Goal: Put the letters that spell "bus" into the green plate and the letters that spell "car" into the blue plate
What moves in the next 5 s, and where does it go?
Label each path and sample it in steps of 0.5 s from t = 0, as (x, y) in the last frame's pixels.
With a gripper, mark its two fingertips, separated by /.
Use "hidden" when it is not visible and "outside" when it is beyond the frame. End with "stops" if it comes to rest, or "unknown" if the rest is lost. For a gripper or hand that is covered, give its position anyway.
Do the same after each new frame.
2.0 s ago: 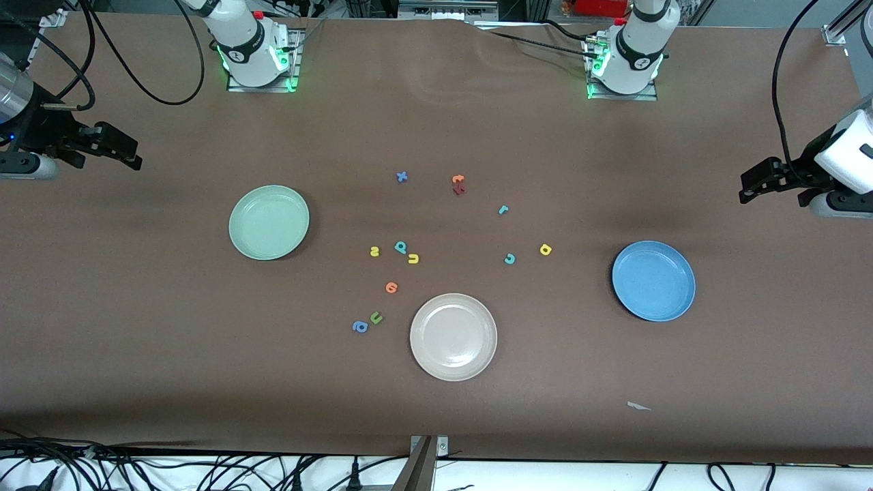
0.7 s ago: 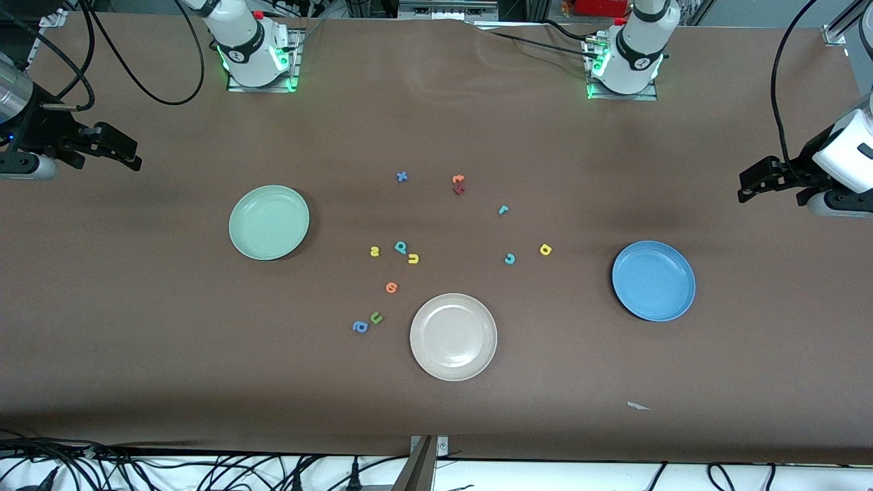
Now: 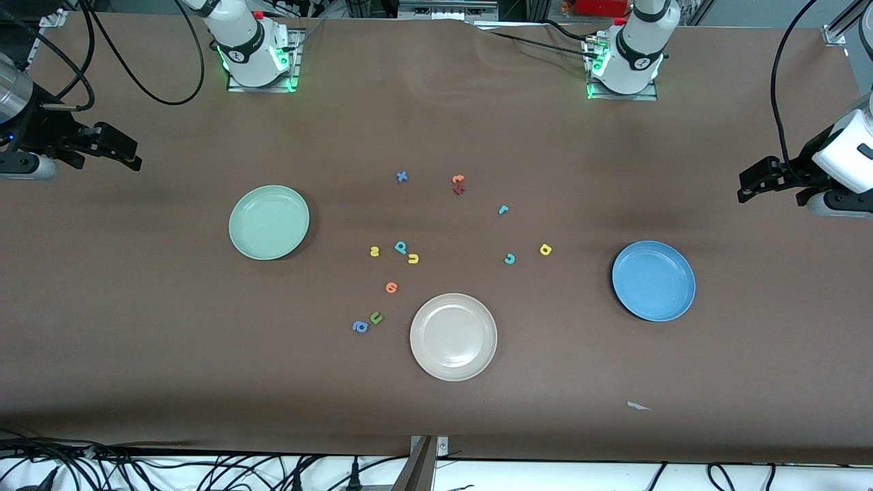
robot's left gripper: (741, 197)/(796, 200) (739, 197)/(793, 200) (739, 197)/(793, 200) (740, 198)/(794, 201) (739, 198)/(793, 201) (739, 198)/(793, 201) (738, 199)/(791, 202) (705, 212)/(756, 216) (578, 254)/(619, 259) (539, 258)/(575, 264) (536, 257)/(568, 263)
robot's right gripper: (85, 165)/(137, 167) (85, 165)/(137, 167) (85, 165)/(137, 167) (85, 165)/(137, 167) (85, 165)/(137, 167) (85, 165)/(137, 167) (85, 165)/(137, 167) (116, 171)/(165, 172) (224, 212)/(268, 206) (306, 238)/(345, 236) (352, 258)/(384, 257)

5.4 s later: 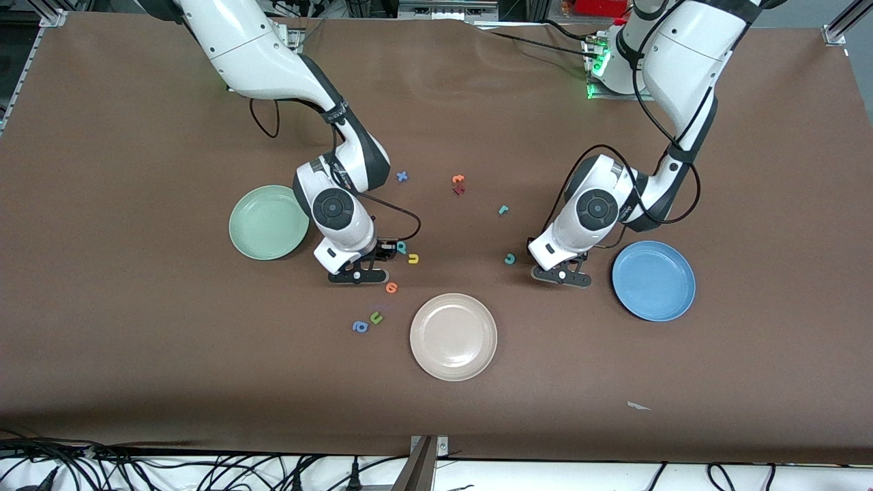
robot's left gripper: (536, 256)/(557, 260) (541, 257)/(553, 259) (544, 258)/(551, 259) (537, 254)/(556, 257) (538, 252)/(556, 255) (539, 250)/(552, 252) (541, 250)/(551, 251) (602, 270)/(613, 271) (662, 278)/(677, 280) (575, 269)/(613, 272) (501, 258)/(536, 258)
robot's right gripper: (363, 258)/(382, 258) (365, 258)/(377, 258) (366, 257)/(373, 257) (325, 257)/(333, 257) (267, 240)/(274, 239) (268, 215)/(278, 214) (256, 227)/(293, 227) (326, 237)/(363, 243) (363, 258)/(397, 247) (388, 256)/(409, 241) (390, 256)/(403, 243)

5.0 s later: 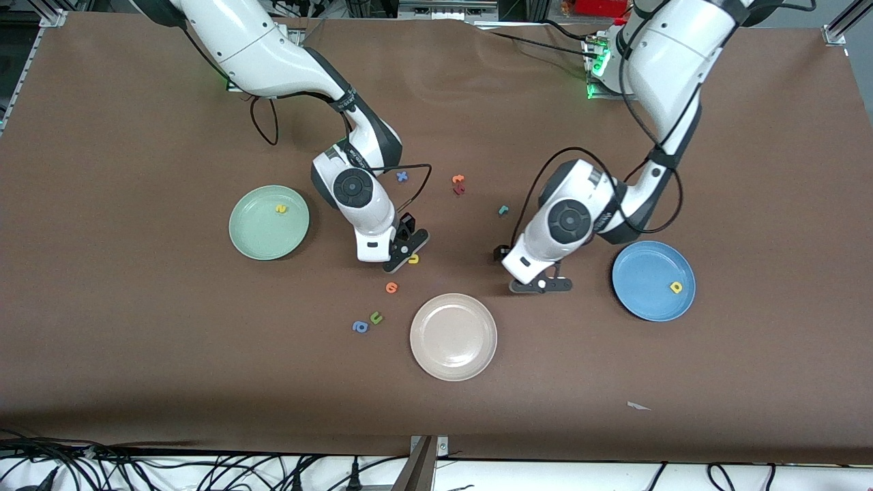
robot's left gripper: (504, 259)/(539, 259) (498, 261)/(525, 260) (498, 258)/(517, 257) (501, 258)/(517, 258) (504, 259)/(514, 258) (538, 265)/(549, 265) (627, 280)/(638, 281) (652, 264)/(684, 270) (616, 255)/(658, 255) (548, 238)/(587, 235) (511, 222)/(547, 220)
robot's right gripper: (390, 256)/(404, 243) (391, 255)/(399, 248) (337, 262)/(346, 256) (256, 231)/(266, 226) (237, 219)/(256, 213) (237, 219)/(274, 211) (333, 223)/(370, 229) (388, 249)/(420, 259) (406, 254)/(424, 258) stops

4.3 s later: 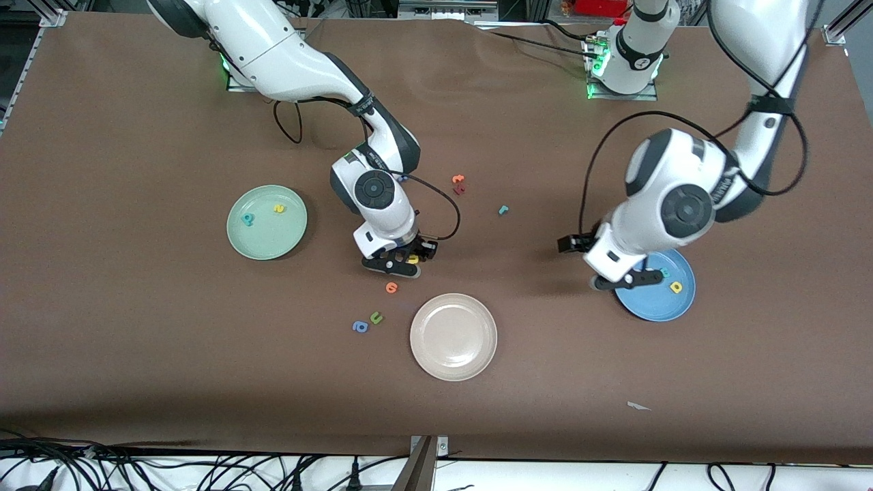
yellow letter u: (413, 258) (413, 258) (413, 258) (397, 270) (331, 275) hidden hidden hidden (269, 225) stops
robot's left gripper: (567, 248)/(607, 244) (521, 223)/(558, 222) (500, 227)/(534, 224) (495, 222)/(526, 219) (489, 210)/(514, 207) (491, 210)/(511, 208) (493, 210)/(508, 208) (495, 210)/(507, 209) (501, 215)/(512, 213) (543, 232)/(554, 230) (628, 255)/(640, 255)
robot's right gripper: (405, 255)/(423, 258) (404, 257)/(420, 259) (407, 259)/(418, 261) (392, 270)/(403, 272) (325, 273)/(338, 274) (269, 240)/(281, 240) (258, 222)/(274, 222) (227, 230)/(267, 232) (184, 236)/(232, 241) (120, 222)/(170, 227) (63, 177)/(114, 186)

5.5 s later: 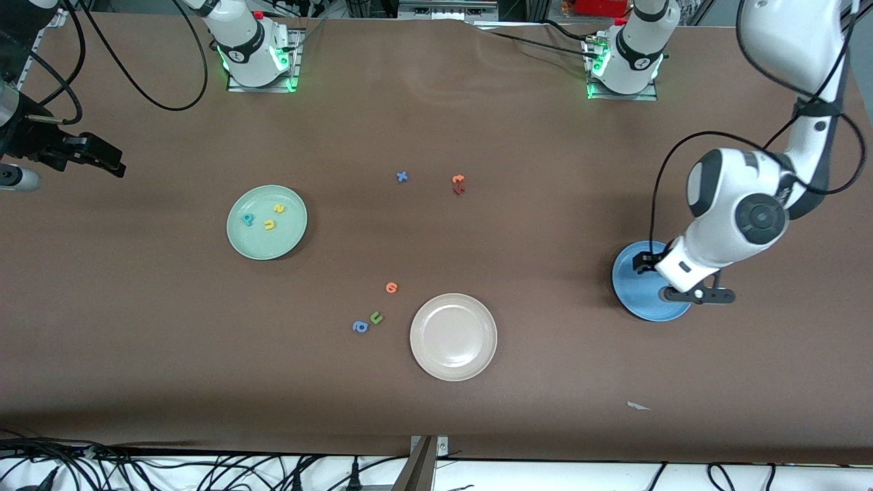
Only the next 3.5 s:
robot's left gripper: (641, 269)/(675, 270) (678, 233)/(725, 235) (727, 165)/(784, 169) (743, 155)/(802, 157) (743, 157)/(800, 159) (745, 162)/(802, 164) (741, 166)/(796, 170) (750, 166)/(806, 171)

